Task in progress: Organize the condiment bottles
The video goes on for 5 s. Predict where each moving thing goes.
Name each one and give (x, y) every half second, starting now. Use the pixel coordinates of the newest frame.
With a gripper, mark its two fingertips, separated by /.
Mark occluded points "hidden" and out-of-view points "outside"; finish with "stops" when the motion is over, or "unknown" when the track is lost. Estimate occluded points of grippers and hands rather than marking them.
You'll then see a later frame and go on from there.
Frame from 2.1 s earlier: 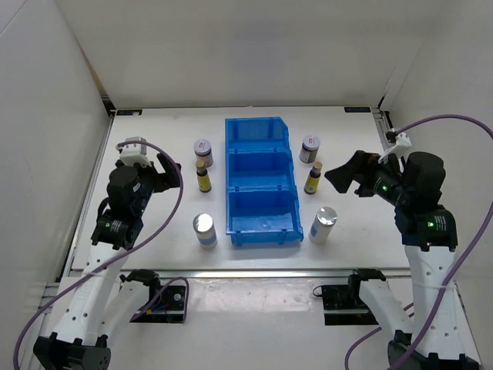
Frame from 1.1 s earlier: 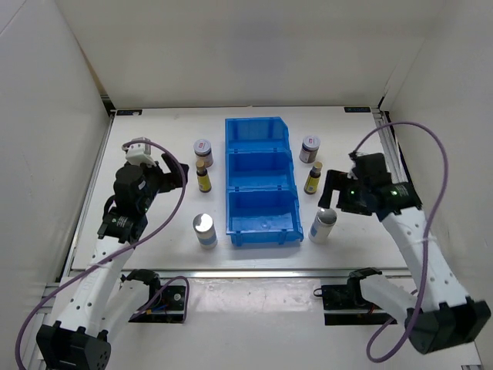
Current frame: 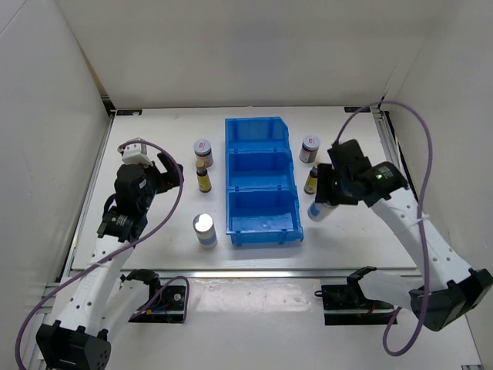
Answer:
blue three-compartment bin: (263, 182) (263, 182) (263, 182) (263, 182) (263, 182) (263, 182) (263, 182) (263, 181) (263, 178) (263, 171) (263, 169)
silver-lidded shaker with blue label: (324, 203) (301, 207) (284, 209) (284, 210) (284, 210) (284, 210) (284, 210) (284, 208) (284, 205) (284, 198) (283, 195)
silver-lidded shaker with blue label: (205, 230) (205, 230) (205, 230) (205, 230) (205, 230) (204, 229) (204, 204) (218, 183) (245, 186) (248, 192) (246, 196)
robot's left gripper: (156, 172)/(181, 166) (161, 170)/(186, 165) (162, 170)/(186, 165) (161, 175)/(185, 173) (191, 220)/(214, 217) (191, 230)/(216, 227) (192, 208)/(212, 206) (214, 183)/(235, 183) (240, 188)/(260, 190) (238, 202)/(257, 205) (237, 204)/(256, 206)
robot's right gripper: (317, 199)/(336, 200) (275, 194)/(293, 190) (274, 204)/(295, 199) (272, 191)/(300, 182) (289, 192)/(319, 183) (291, 194)/(321, 186) (294, 206)/(323, 198) (303, 210)/(333, 205) (323, 206)/(356, 205) stops

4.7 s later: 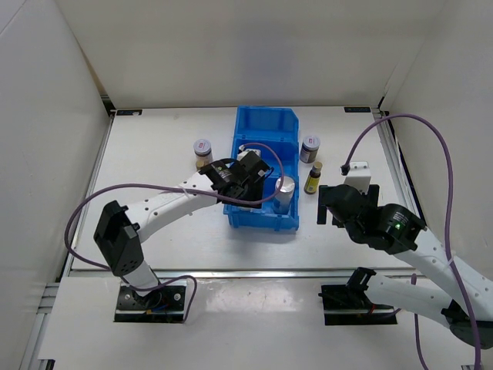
blue three-compartment bin: (263, 169) (263, 169) (263, 169) (263, 173) (263, 178) stops
silver-lidded shaker with blue label: (283, 195) (283, 195) (283, 196) (283, 199) (283, 204) stops
silver-lidded shaker with blue label: (246, 196) (246, 197) (246, 199) (246, 203) (247, 208) stops
robot's left gripper: (237, 202)/(256, 204) (237, 205)/(259, 207) (237, 209)/(258, 210) (238, 213)/(259, 213) (238, 224)/(259, 224) (237, 226)/(258, 227) (243, 209)/(268, 210) (168, 163)/(197, 158) (147, 180)/(174, 173) (149, 183)/(175, 176) (149, 184)/(175, 177)
robot's right gripper: (324, 208)/(356, 208) (324, 210)/(357, 209) (325, 211)/(358, 210) (326, 211)/(358, 210) (325, 212)/(358, 211) (325, 212)/(358, 212) (320, 208)/(353, 206) (309, 178)/(340, 176) (310, 174)/(328, 173) (314, 174)/(317, 174) (308, 171)/(323, 170)

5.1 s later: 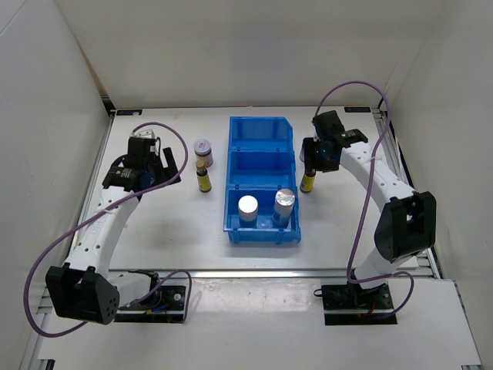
small yellow-label bottle: (309, 177) (309, 177) (311, 168) (289, 165) (279, 167) stops
small yellow-label bottle: (203, 177) (203, 177) (203, 177) (203, 177) (203, 177) (203, 177) (203, 177) (202, 177) (199, 174) (210, 147) (241, 153)
robot's left gripper: (149, 184)/(175, 177) (150, 184)/(175, 177) (150, 184)/(176, 177) (150, 184)/(176, 178) (156, 185)/(181, 179) (166, 180)/(190, 175) (186, 172)/(210, 169) (194, 166)/(206, 164) (194, 165)/(202, 164) (199, 131)/(208, 130) (238, 144)/(247, 144)
robot's right gripper: (308, 171)/(323, 170) (308, 169)/(316, 169) (310, 161)/(318, 160) (282, 149)/(291, 148) (274, 161)/(282, 159) (269, 155)/(295, 149) (293, 158)/(322, 153) (302, 170)/(332, 165) (306, 171)/(336, 166) (311, 175)/(341, 170) (315, 181)/(345, 176)

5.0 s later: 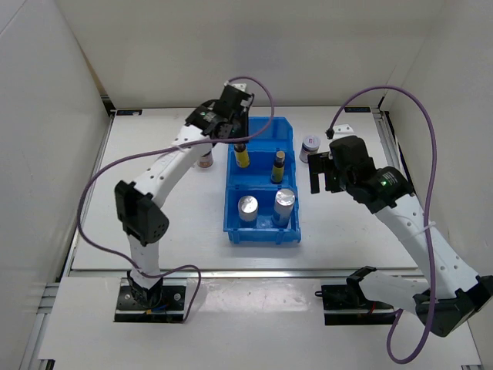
small yellow-label bottle: (241, 152) (243, 168) stops
short white-lidded jar: (310, 150) (310, 150) (310, 150) (310, 150) (310, 150) (310, 150) (305, 148) (286, 131) (275, 133) (274, 137) (274, 138)
robot's left gripper: (236, 138)/(245, 138) (240, 158)/(248, 158) (233, 155)/(258, 156) (157, 142)/(187, 138) (148, 178)/(176, 174) (151, 176)/(179, 171) (152, 176)/(179, 172) (154, 176)/(181, 172) (154, 176)/(181, 173) (155, 176)/(182, 173) (160, 165)/(187, 162)
robot's right gripper: (314, 181)/(344, 176) (318, 183)/(349, 179) (318, 169)/(349, 167) (320, 139)/(347, 142) (310, 144)/(334, 147) (300, 148)/(320, 151) (298, 148)/(314, 148) (273, 125)/(290, 123) (269, 133)/(284, 130) (264, 140)/(283, 136) (285, 106)/(313, 103)

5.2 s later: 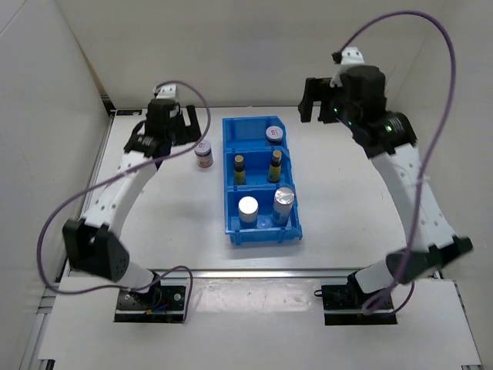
short white-lidded jar: (203, 153) (204, 153) (206, 149) (215, 115) (240, 123) (242, 138) stops
robot's left gripper: (173, 135)/(198, 131) (195, 156)/(216, 152) (196, 157)/(213, 155) (209, 106)/(229, 105) (232, 127)/(249, 127) (234, 140)/(250, 140) (234, 138)/(255, 138) (215, 112)/(239, 111) (185, 169)/(210, 165) (199, 209)/(204, 206) (214, 224)/(214, 224)
robot's right gripper: (299, 107)/(330, 104) (308, 156)/(337, 152) (311, 172)/(340, 167) (313, 183)/(341, 178) (317, 188)/(346, 183) (318, 190)/(347, 185) (321, 193)/(350, 188) (321, 200)/(350, 196) (312, 214)/(336, 216) (302, 225)/(304, 225) (296, 225)/(296, 225)

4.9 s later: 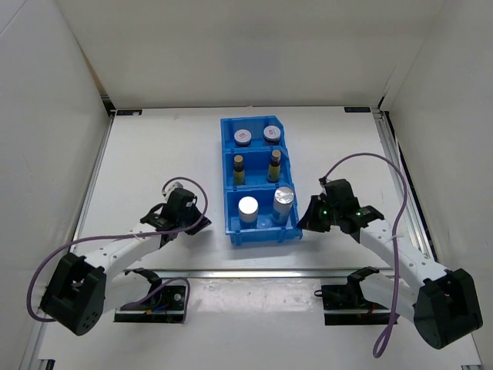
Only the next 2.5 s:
silver-lidded shaker with blue label: (283, 206) (280, 208) (279, 215) stops
robot's left gripper: (210, 222)/(210, 222) (226, 233)/(226, 233) (222, 241)/(222, 241) (213, 235)/(218, 230) (160, 198)/(184, 186) (117, 200)/(144, 186)
robot's right gripper: (298, 225)/(298, 225) (291, 228)/(291, 228) (290, 237)/(290, 237) (293, 225)/(316, 230) (321, 203)/(351, 206) (328, 204)/(360, 205)

